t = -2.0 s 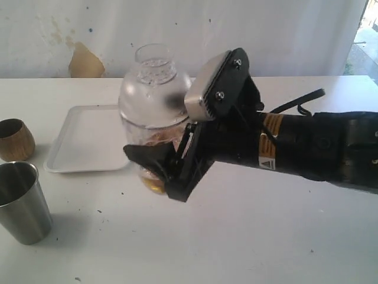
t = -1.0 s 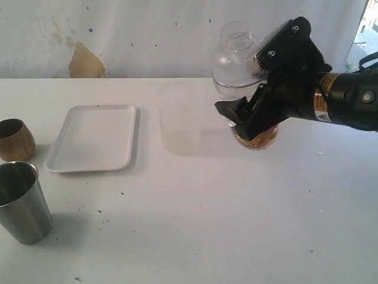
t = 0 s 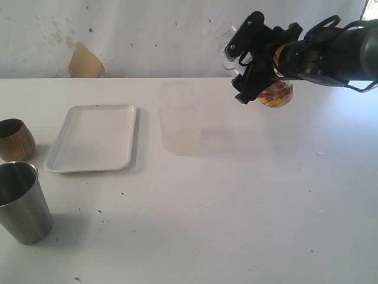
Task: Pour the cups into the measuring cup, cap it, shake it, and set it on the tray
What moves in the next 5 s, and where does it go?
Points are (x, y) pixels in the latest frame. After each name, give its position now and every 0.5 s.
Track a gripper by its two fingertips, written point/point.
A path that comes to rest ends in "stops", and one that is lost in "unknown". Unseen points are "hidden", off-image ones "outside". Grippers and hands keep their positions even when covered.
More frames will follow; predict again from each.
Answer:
clear plastic shaker with lid: (253, 67) (236, 71) (237, 69) (235, 63) (234, 59) (232, 47) (231, 40) (231, 37) (231, 36) (231, 35) (230, 32)
robot's right gripper: (234, 82)/(258, 49) (221, 87)/(239, 52) (227, 88)/(235, 49) (229, 80)/(229, 40) (234, 78)/(227, 39) (234, 63)/(226, 22) (233, 60)/(218, 22) (235, 58)/(218, 22) (237, 54)/(216, 21) (237, 54)/(216, 20) (235, 53)/(217, 17)

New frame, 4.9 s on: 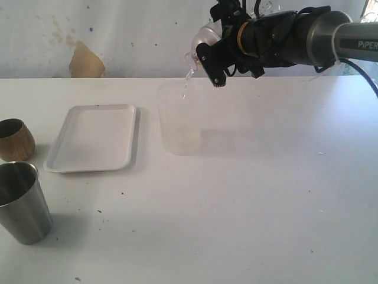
clear plastic shaker with lid: (230, 33) (227, 31) (223, 32) (220, 31) (221, 31) (222, 33) (210, 38) (199, 44) (198, 42) stops
robot's right gripper: (235, 53)/(218, 17) (231, 49)/(210, 15) (227, 50)/(204, 17) (224, 51)/(203, 17) (222, 53)/(205, 17) (231, 48)/(205, 19) (228, 49)/(200, 22) (208, 55)/(178, 33) (209, 51)/(178, 31) (208, 51)/(176, 32) (207, 50)/(174, 33)

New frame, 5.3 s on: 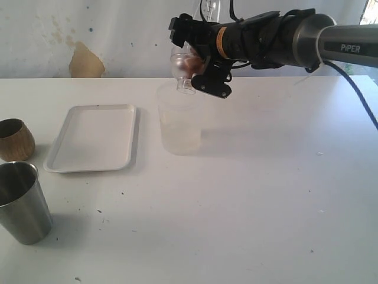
clear plastic shaker with lid: (194, 43) (196, 43) (196, 43) (196, 43) (196, 41) (196, 39) (184, 24) (170, 7) (116, 57) (88, 99) (95, 110)
robot's right gripper: (207, 49)/(174, 34) (209, 48)/(175, 34) (209, 48)/(175, 34) (209, 48)/(175, 34) (207, 52)/(177, 30) (194, 62)/(192, 20) (194, 35)/(232, 30) (144, 2)/outside (55, 84)/(90, 66) (64, 103)/(97, 87) (74, 120)/(104, 99)

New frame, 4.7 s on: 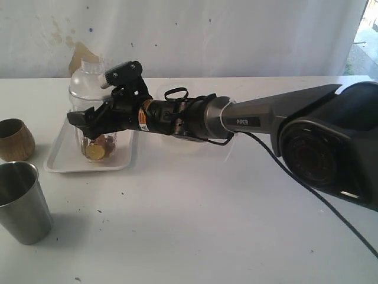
robot's right gripper: (71, 116)/(102, 99) (74, 119)/(104, 98) (72, 119)/(104, 95) (61, 79)/(96, 55) outside outside outside outside outside outside outside

